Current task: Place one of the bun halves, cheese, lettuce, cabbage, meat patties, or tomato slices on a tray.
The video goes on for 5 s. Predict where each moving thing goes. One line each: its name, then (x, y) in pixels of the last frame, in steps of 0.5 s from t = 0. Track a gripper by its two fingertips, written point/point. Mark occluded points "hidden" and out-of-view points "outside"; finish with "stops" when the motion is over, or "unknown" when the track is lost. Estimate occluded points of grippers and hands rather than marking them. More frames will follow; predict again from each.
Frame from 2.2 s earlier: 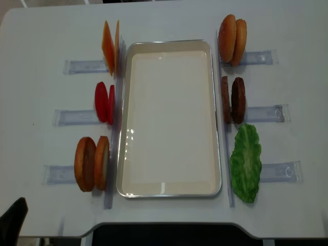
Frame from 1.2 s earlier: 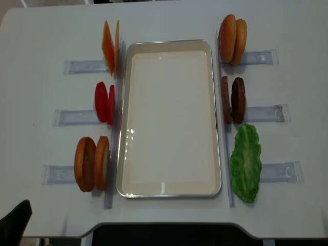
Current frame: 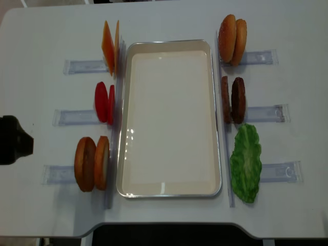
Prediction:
black gripper: (33, 146)/(11, 158) (53, 147)/(24, 158) (74, 149)/(36, 157) (90, 150)/(51, 157) (105, 150)/(67, 156) (116, 152)/(80, 157) (121, 154)/(85, 158) (122, 156)/(86, 159) (120, 160)/(89, 162) (112, 163)/(92, 165) (103, 168)/(90, 168)

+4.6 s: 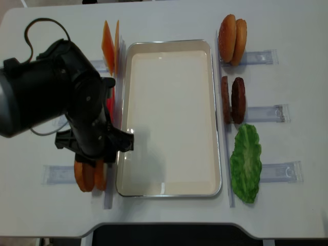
bun half with pale cut face: (101, 163) (98, 168) (99, 159) (108, 150) (137, 128) (158, 129) (170, 131) (174, 135) (176, 136) (175, 137) (173, 139)
black gripper: (109, 164)/(94, 165) (101, 170)/(89, 169) (100, 160)/(89, 160) (107, 151)/(97, 151) (135, 126)/(125, 129) (154, 128)/(145, 132) (165, 130)/(156, 135) (170, 134)/(161, 138) (171, 135)/(162, 139) (170, 138)/(160, 142) (170, 140)/(156, 146)

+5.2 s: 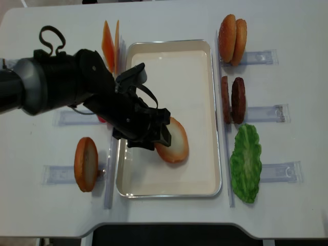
bun half with pale cut face: (172, 140) (168, 148) stops
black gripper: (170, 141)/(154, 148) (155, 142)/(135, 148) (128, 150)/(103, 154) (105, 143)/(78, 146) (68, 123)/(43, 126) (16, 112)/(0, 117) (6, 143)/(0, 149) (4, 178)/(1, 190) (9, 194)/(5, 229) (4, 196)/(7, 207) (6, 197)/(10, 207)

